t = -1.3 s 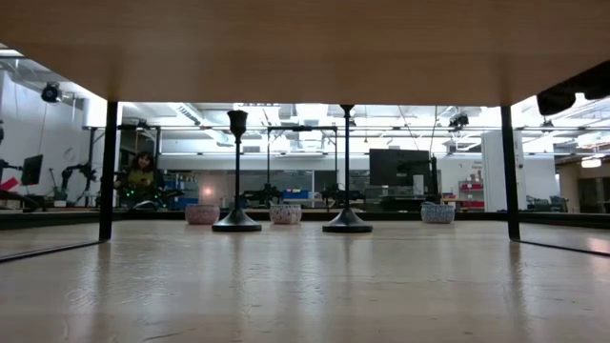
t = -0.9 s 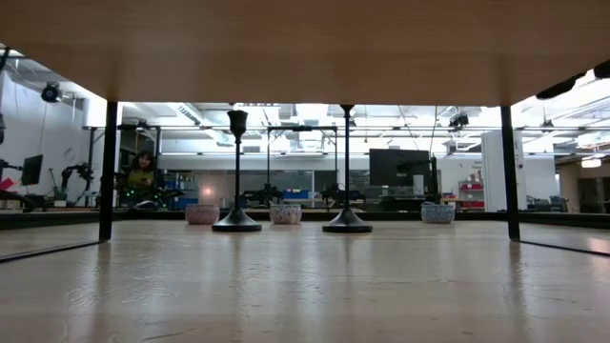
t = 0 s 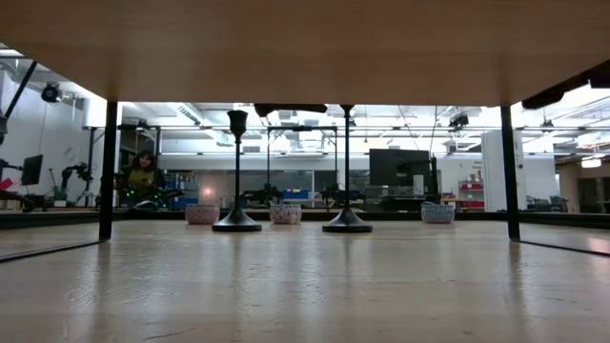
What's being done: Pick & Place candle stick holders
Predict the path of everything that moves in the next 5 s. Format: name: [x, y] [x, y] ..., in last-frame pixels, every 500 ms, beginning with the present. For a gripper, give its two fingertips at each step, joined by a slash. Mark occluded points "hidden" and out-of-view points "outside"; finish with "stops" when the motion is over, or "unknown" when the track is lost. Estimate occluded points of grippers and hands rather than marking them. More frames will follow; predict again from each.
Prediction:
tall black candlestick holder: [347, 160] [347, 160] [347, 160] [347, 160] [347, 160] [348, 160] [349, 160] [350, 160] [352, 160] [349, 124] [346, 101]
left gripper: [330, 99]/[326, 111] [330, 103]/[327, 114] [335, 104]/[331, 115] [337, 111]/[332, 122] [337, 121]/[331, 133] [338, 131]/[331, 142] [340, 141]/[331, 151] [349, 135]/[339, 144] [363, 130]/[352, 140] [354, 96]/[343, 104] [348, 74]/[337, 80]

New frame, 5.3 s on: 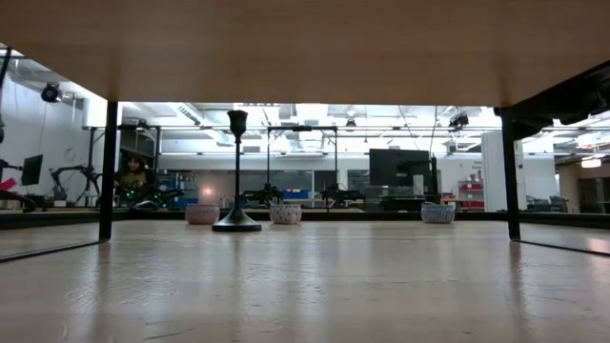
right gripper: [496, 111]/[505, 134] [496, 111]/[505, 134] [496, 111]/[505, 134] [496, 111]/[505, 134] [496, 111]/[505, 134] [496, 111]/[505, 134] [489, 111]/[502, 122] [505, 112]/[512, 130] outside outside outside

